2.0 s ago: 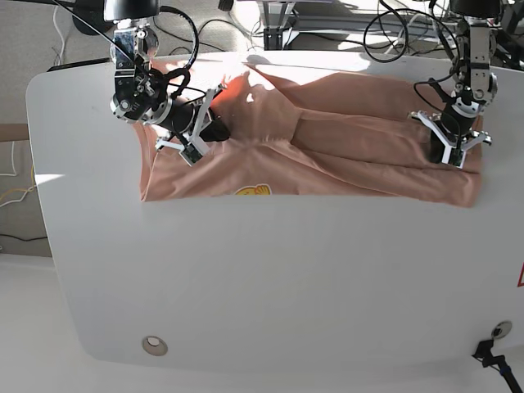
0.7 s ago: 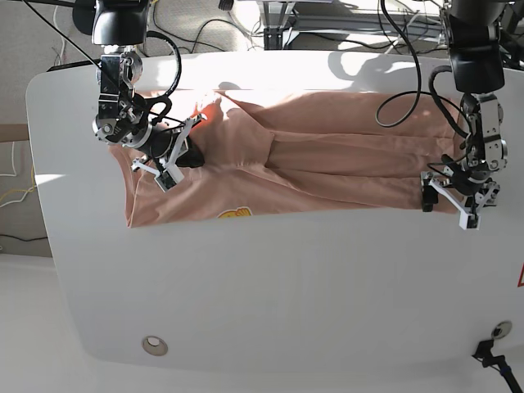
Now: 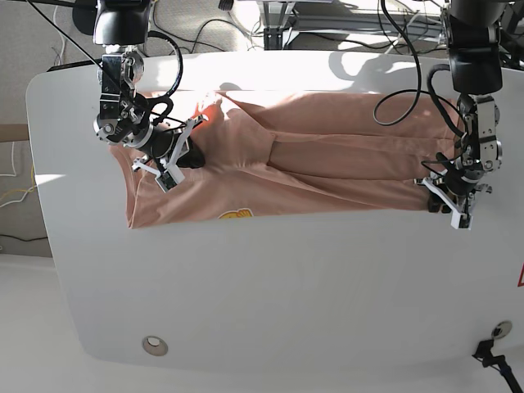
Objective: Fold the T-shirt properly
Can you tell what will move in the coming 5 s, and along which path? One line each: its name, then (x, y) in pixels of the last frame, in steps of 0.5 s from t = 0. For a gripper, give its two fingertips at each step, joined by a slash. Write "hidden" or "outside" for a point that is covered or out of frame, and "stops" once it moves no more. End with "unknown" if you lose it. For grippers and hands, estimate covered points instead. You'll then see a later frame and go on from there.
robot's left gripper: (445, 215)/(435, 214) (456, 216)/(438, 214) (462, 221)/(435, 219) (447, 220)/(437, 219) (460, 232)/(457, 231) (460, 205)/(456, 204) (480, 189)/(441, 175) (484, 169)/(448, 160) (483, 143)/(449, 139) (452, 162)/(421, 156) (424, 161)/(405, 154)

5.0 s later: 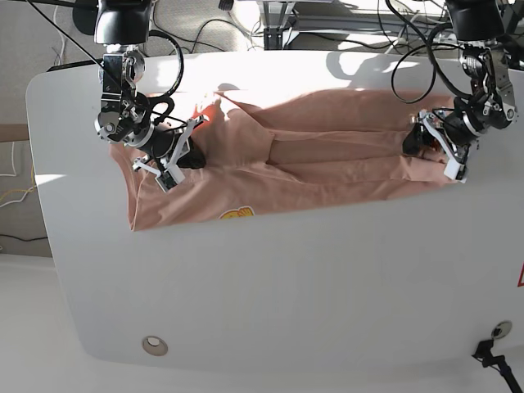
pink T-shirt with yellow print: (283, 151) (274, 158) (236, 158) stops
robot's left gripper: (424, 161)/(405, 154) (384, 186)/(383, 185) (303, 186)/(302, 185) (281, 187)/(255, 163) (328, 207)/(301, 181) (331, 160)/(310, 130) (305, 135)/(290, 107) (264, 139)/(264, 139) (236, 152)/(236, 152) (254, 182)/(230, 144) (305, 199)/(295, 186)

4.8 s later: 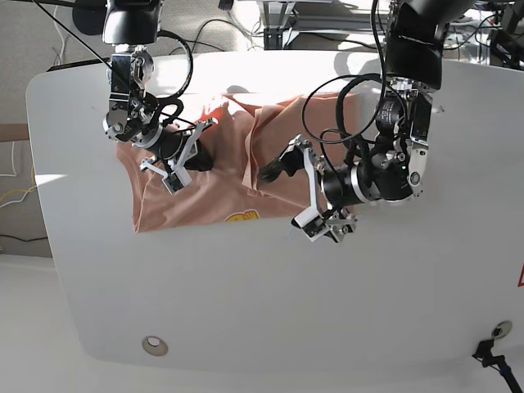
pink T-shirt with yellow print: (240, 159) (240, 158) (240, 157) (240, 157) (242, 157) (246, 157) (275, 158) (296, 159) (314, 160) (332, 164) (341, 166)
robot's left gripper: (295, 221)/(266, 181) (315, 160)/(315, 160) (319, 160)/(319, 160) (320, 160)/(320, 160) (320, 160)/(320, 160) (320, 160)/(320, 160) (319, 160)/(319, 160) (319, 160)/(319, 160) (357, 177)/(357, 177) (411, 209)/(384, 194) (444, 210)/(415, 199)
robot's right gripper: (208, 167)/(207, 167) (211, 167)/(210, 168) (175, 208)/(149, 214) (120, 172)/(99, 164) (168, 179)/(147, 173) (181, 174)/(179, 174) (226, 194)/(223, 196) (316, 195)/(313, 197) (319, 184)/(314, 188) (328, 189)/(323, 194) (368, 159)/(347, 190)

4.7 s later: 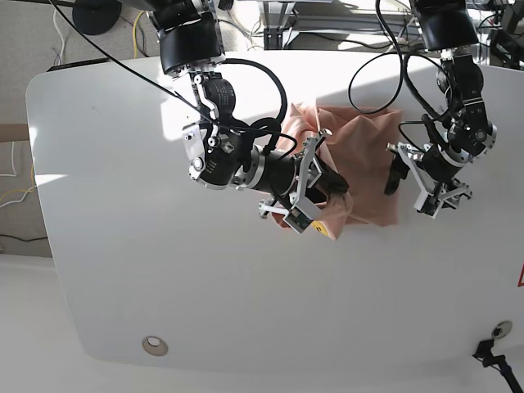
pink T-shirt with yellow print: (340, 166) (342, 165) (344, 165) (346, 164) (346, 164) (346, 164) (346, 164) (349, 163) (353, 159) (357, 151) (358, 150)
robot's left gripper: (417, 212)/(389, 197) (486, 221)/(456, 214) (489, 214)/(459, 205) (475, 210)/(446, 200) (468, 206)/(439, 195) (467, 202)/(438, 190) (467, 202)/(438, 190) (463, 202)/(434, 190) (461, 203)/(432, 190) (455, 223)/(426, 210) (401, 219)/(374, 201)
robot's right gripper: (341, 193)/(336, 198) (372, 156)/(351, 192) (294, 211)/(265, 238) (308, 174)/(283, 200) (305, 184)/(285, 201) (309, 189)/(285, 206) (303, 183)/(293, 190) (321, 189)/(319, 191) (387, 128)/(376, 147) (375, 152)/(354, 182) (349, 191)/(325, 211)

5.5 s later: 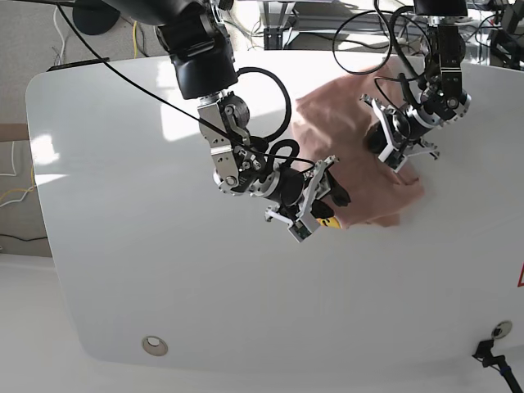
pink T-shirt with yellow print: (358, 150) (359, 163) (340, 170) (338, 171) (330, 171) (324, 168) stops
robot's left gripper: (371, 153)/(370, 153) (371, 175)/(371, 175) (347, 210)/(347, 210) (364, 175)/(363, 174) (351, 161)/(351, 161) (376, 190)/(376, 190) (397, 140)/(397, 140) (400, 44)/(400, 44) outside (366, 9)/(366, 9) (369, 16)/(369, 16)
robot's right gripper: (345, 209)/(330, 219) (330, 191)/(330, 191) (297, 185)/(296, 185) (322, 196)/(322, 196) (282, 185)/(281, 185) (252, 207)/(252, 208) (183, 141)/(182, 142) (170, 40)/(169, 40) outside (191, 0)/(190, 0) (198, 14)/(197, 14)

